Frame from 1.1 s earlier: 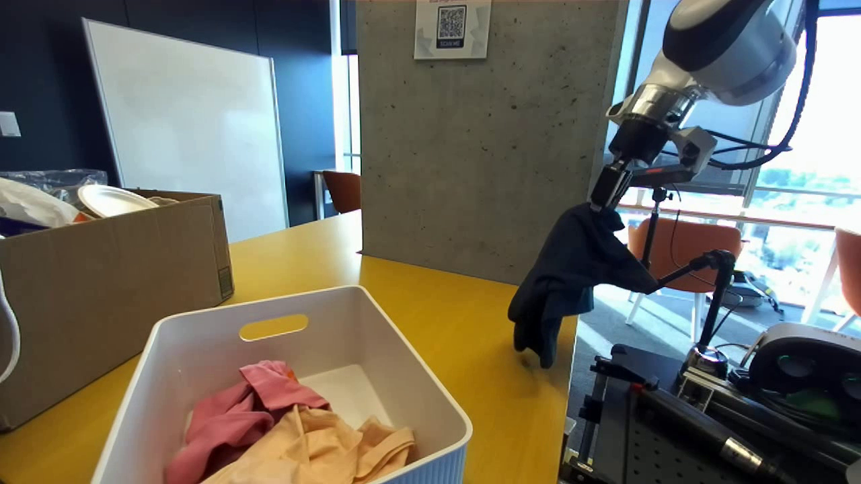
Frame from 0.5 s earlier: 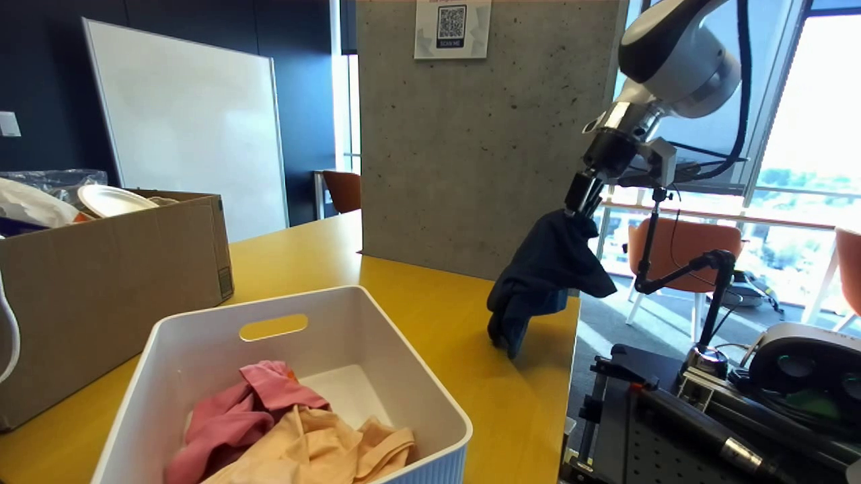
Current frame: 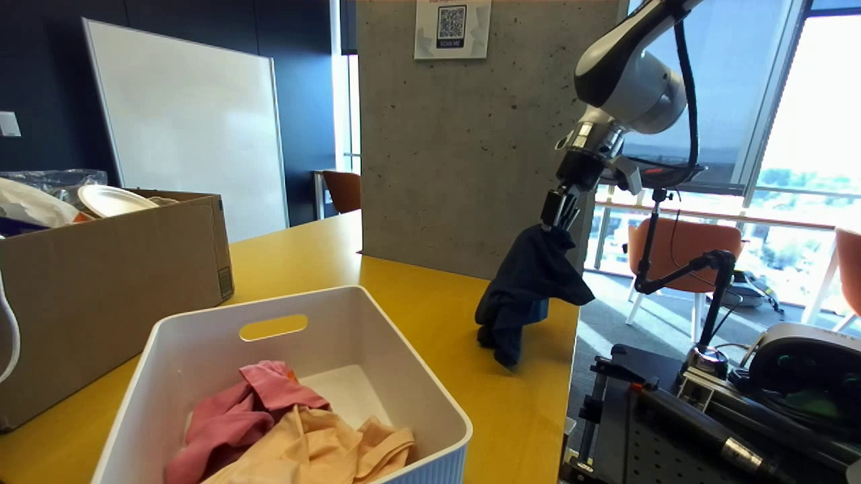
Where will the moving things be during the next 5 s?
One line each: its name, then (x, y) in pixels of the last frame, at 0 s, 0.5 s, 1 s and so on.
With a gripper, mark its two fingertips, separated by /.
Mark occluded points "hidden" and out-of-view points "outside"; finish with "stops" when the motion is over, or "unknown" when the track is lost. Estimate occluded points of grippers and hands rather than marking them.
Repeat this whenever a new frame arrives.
dark blue cloth: (526, 286) (552, 268) (558, 264) (536, 300) (513, 313) (498, 294) (508, 256) (531, 238) (507, 279) (484, 318) (475, 326)
gripper: (544, 245)/(542, 245) (564, 232)/(563, 231) (581, 210)/(579, 207) (548, 270)/(546, 269) (517, 267)/(514, 267) (504, 262)/(501, 263) (533, 212)/(530, 212) (551, 183)/(550, 179) (530, 243)/(528, 238) (501, 259)/(497, 257) (490, 289)/(485, 288)

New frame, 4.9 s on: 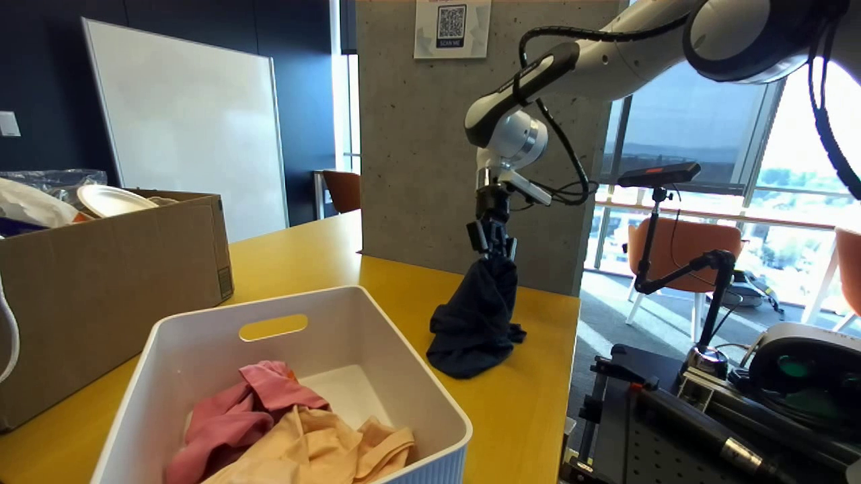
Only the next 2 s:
gripper: (494, 276)/(489, 274) (481, 312)/(476, 313) (488, 338)/(483, 341) (504, 338)/(490, 348) (543, 287)/(516, 301)

